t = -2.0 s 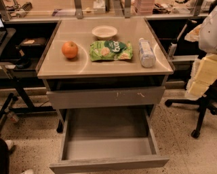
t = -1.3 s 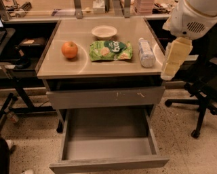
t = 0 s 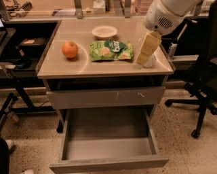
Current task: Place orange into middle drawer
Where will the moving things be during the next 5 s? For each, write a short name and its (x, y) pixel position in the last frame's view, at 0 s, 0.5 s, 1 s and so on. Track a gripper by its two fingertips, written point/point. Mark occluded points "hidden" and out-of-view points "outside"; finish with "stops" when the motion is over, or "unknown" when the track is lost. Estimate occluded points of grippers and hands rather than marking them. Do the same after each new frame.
robot gripper with yellow fingers: (138, 66)/(143, 22) (127, 61)/(134, 20) (114, 59)/(122, 21) (101, 59)/(111, 24) (93, 58)/(103, 27) (85, 57)/(96, 29) (77, 56)/(88, 30) (73, 58)/(84, 33) (68, 59)/(77, 35) (66, 59)/(74, 37) (66, 56)/(70, 42)

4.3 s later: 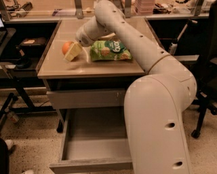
orange: (70, 50) (70, 50) (70, 49) (70, 49) (70, 49) (72, 49) (77, 51) (79, 59) (79, 67) (79, 74) (82, 91)
robot gripper with yellow fingers: (66, 60)/(75, 36) (66, 57)/(71, 40) (66, 56)/(70, 42) (66, 55)/(70, 42) (66, 56)/(70, 42) (67, 56)/(71, 42) (71, 58)/(75, 44) (73, 67)/(77, 52) (72, 75)/(77, 59) (72, 82)/(77, 67) (74, 98)/(79, 84)

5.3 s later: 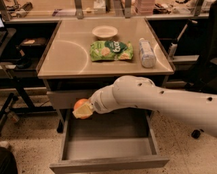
orange: (83, 109) (85, 111) (87, 119) (90, 123) (93, 126) (96, 129) (99, 133) (100, 133) (100, 136) (101, 139) (103, 142)
robot gripper with yellow fingers: (75, 115)/(79, 102) (76, 117)/(80, 105) (79, 124)/(83, 113) (82, 127)/(86, 117) (85, 130)/(89, 121) (89, 133)/(92, 125) (92, 136)/(96, 128) (92, 136)/(96, 129) (94, 139)/(97, 132) (95, 141)/(98, 135) (97, 144)/(99, 138)

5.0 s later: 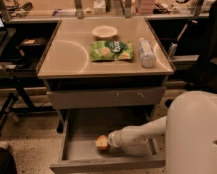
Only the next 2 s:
robot gripper with yellow fingers: (97, 144)/(99, 138) (97, 144)/(99, 138) (97, 144)/(99, 138) (97, 144)/(100, 136) (93, 145)/(98, 133)

